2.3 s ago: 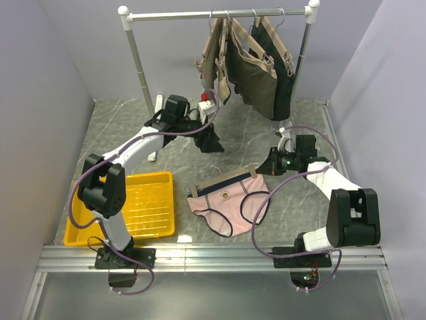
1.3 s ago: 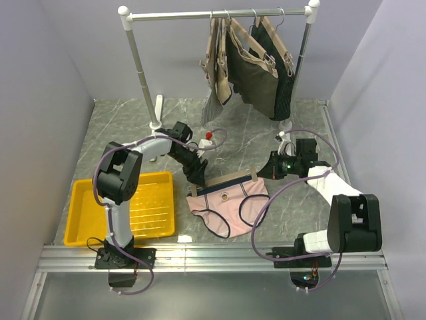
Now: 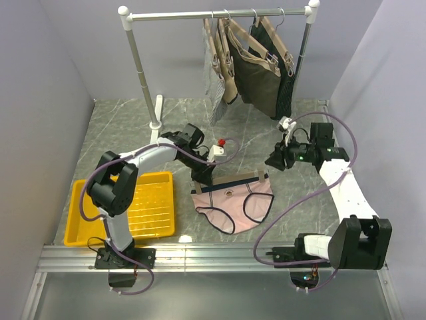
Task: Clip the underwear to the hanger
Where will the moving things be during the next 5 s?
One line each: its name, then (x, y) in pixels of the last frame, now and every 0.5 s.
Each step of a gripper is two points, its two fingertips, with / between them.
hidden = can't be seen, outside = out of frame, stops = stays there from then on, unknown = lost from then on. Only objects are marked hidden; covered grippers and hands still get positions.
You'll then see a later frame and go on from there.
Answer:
pink underwear with navy trim: (234, 203) (236, 204) (236, 205) (236, 204) (235, 204) (234, 204) (233, 203) (234, 203) (232, 203) (230, 201) (212, 190)
beige clip hanger: (230, 179) (234, 181) (234, 182) (233, 181) (232, 181) (232, 180) (232, 180) (233, 180) (231, 179) (229, 178) (209, 167)
robot's left gripper: (212, 185)/(212, 185) (215, 185)/(215, 185) (215, 186)/(215, 186) (214, 185)/(214, 186) (214, 184)/(214, 185) (214, 184)/(214, 185) (214, 177)/(215, 184) (213, 174)/(214, 183) (216, 177)/(216, 185) (216, 184)/(216, 184) (198, 181)/(198, 182)
robot's right gripper: (265, 162)/(269, 156) (249, 172)/(250, 164) (247, 177)/(248, 169) (250, 180)/(250, 172) (249, 179)/(249, 174) (249, 178)/(249, 177) (249, 179)/(249, 178) (249, 178)/(249, 178) (248, 178)/(248, 177) (248, 175)/(248, 174) (244, 166)/(249, 148)

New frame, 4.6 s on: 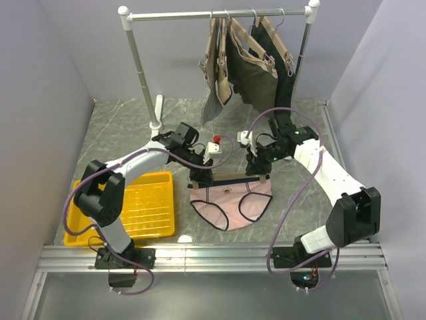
pink underwear with navy trim: (230, 201) (206, 182) (184, 152) (158, 114) (160, 74) (170, 45) (172, 40) (176, 39) (170, 51) (161, 65) (160, 70)
beige clip hanger: (229, 177) (201, 160) (174, 135) (150, 101) (149, 62) (158, 34) (160, 30) (162, 29) (158, 36) (153, 43) (154, 47)
robot's left gripper: (213, 182)/(213, 183) (189, 174)/(189, 175) (163, 149)/(164, 150) (138, 122)/(139, 122) (154, 73)/(155, 73) (157, 54)/(158, 54) (161, 54)/(162, 54) (162, 52)/(164, 52) (156, 53)/(170, 53) (143, 45)/(166, 47) (112, 62)/(137, 61)
robot's right gripper: (247, 174)/(247, 171) (245, 151)/(254, 134) (254, 137)/(266, 123) (253, 138)/(266, 124) (252, 138)/(264, 124) (250, 142)/(262, 128) (249, 142)/(261, 129) (249, 142)/(261, 129) (250, 143)/(261, 130) (251, 148)/(263, 135) (257, 153)/(271, 140)

